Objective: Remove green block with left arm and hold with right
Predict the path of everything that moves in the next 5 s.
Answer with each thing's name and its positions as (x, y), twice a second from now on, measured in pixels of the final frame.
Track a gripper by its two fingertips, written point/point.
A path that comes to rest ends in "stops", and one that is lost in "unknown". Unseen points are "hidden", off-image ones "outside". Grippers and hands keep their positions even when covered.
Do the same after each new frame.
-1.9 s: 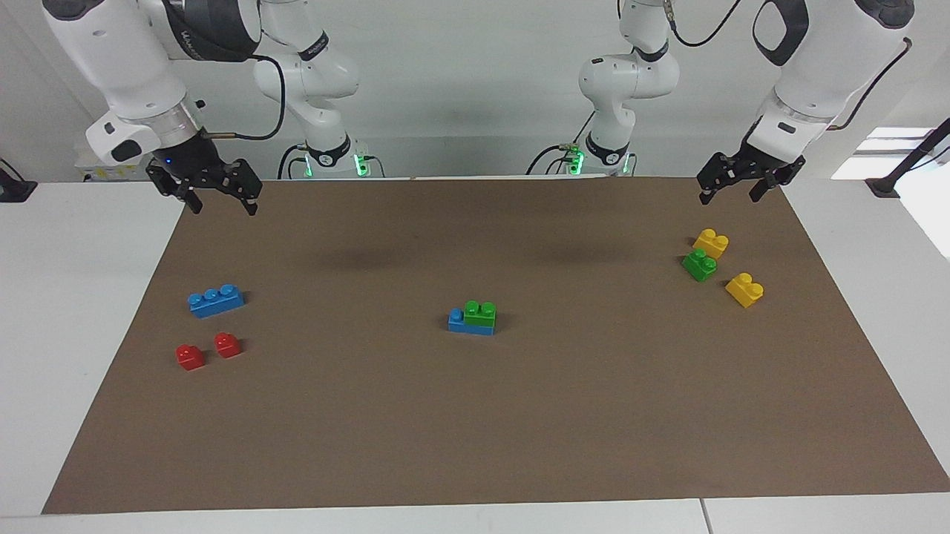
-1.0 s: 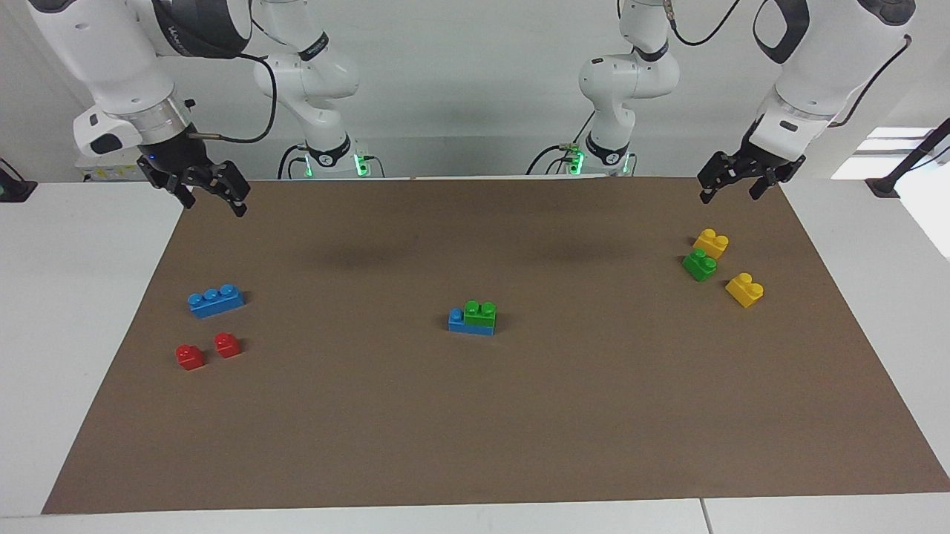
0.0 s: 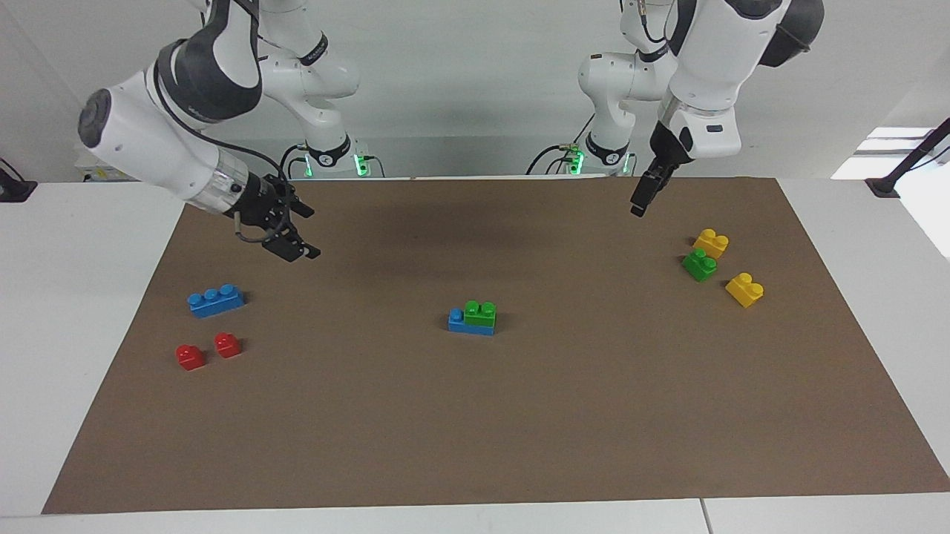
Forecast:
robot's left gripper: (640, 213)/(661, 184) (577, 223)/(583, 193) (527, 244)/(528, 211) (511, 272)/(508, 238) (503, 295)/(498, 258) (495, 314)/(490, 277) (495, 324)/(489, 288) (494, 332)/(487, 296) (493, 337)/(485, 302) (492, 335)/(487, 311) (491, 330)/(489, 318)
robot's right gripper: (311, 217)/(317, 254) (378, 258)/(381, 296) (408, 280)/(409, 317) (432, 293)/(431, 330) (451, 301)/(450, 337) (457, 307)/(456, 342) (462, 314)/(461, 340) (463, 322)/(462, 335) stops

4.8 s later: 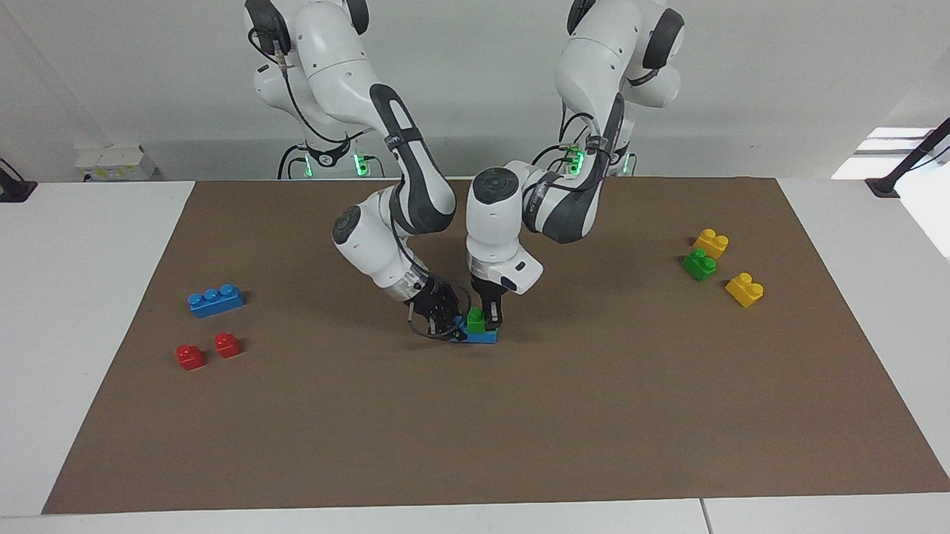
green block: (479, 320) (479, 319) (518, 303) (582, 303) (669, 312) (730, 318) (750, 323) stops
long blue block: (475, 332) (474, 334) (471, 333) (410, 326) (320, 315) (280, 310) (274, 311) stops
robot's left gripper: (491, 330)/(489, 318) (490, 329)/(488, 316) (518, 304)/(515, 291) (595, 316)/(593, 302) (680, 329)/(680, 314) (760, 325)/(763, 313) (755, 336)/(760, 326) (752, 337)/(760, 329) (743, 343)/(766, 321) (776, 332)/(800, 308) (783, 286)/(816, 264)
robot's right gripper: (465, 326)/(464, 338) (464, 327)/(463, 339) (464, 328)/(463, 341) (406, 324)/(405, 337) (312, 316)/(312, 329) (259, 309)/(259, 320) (263, 311)/(264, 322) (265, 310)/(265, 329) (247, 302)/(246, 332) (201, 272)/(216, 299) (184, 230)/(228, 242)

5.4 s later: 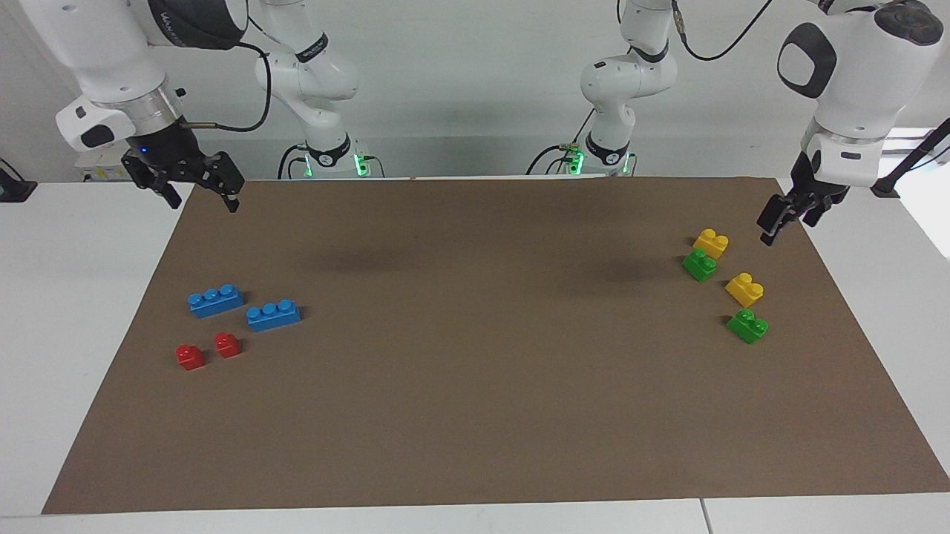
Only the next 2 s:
robot's left gripper: (772, 242)/(811, 224) (744, 204)/(788, 191) (737, 174)/(781, 164) (735, 166)/(783, 163) (733, 184)/(780, 181)

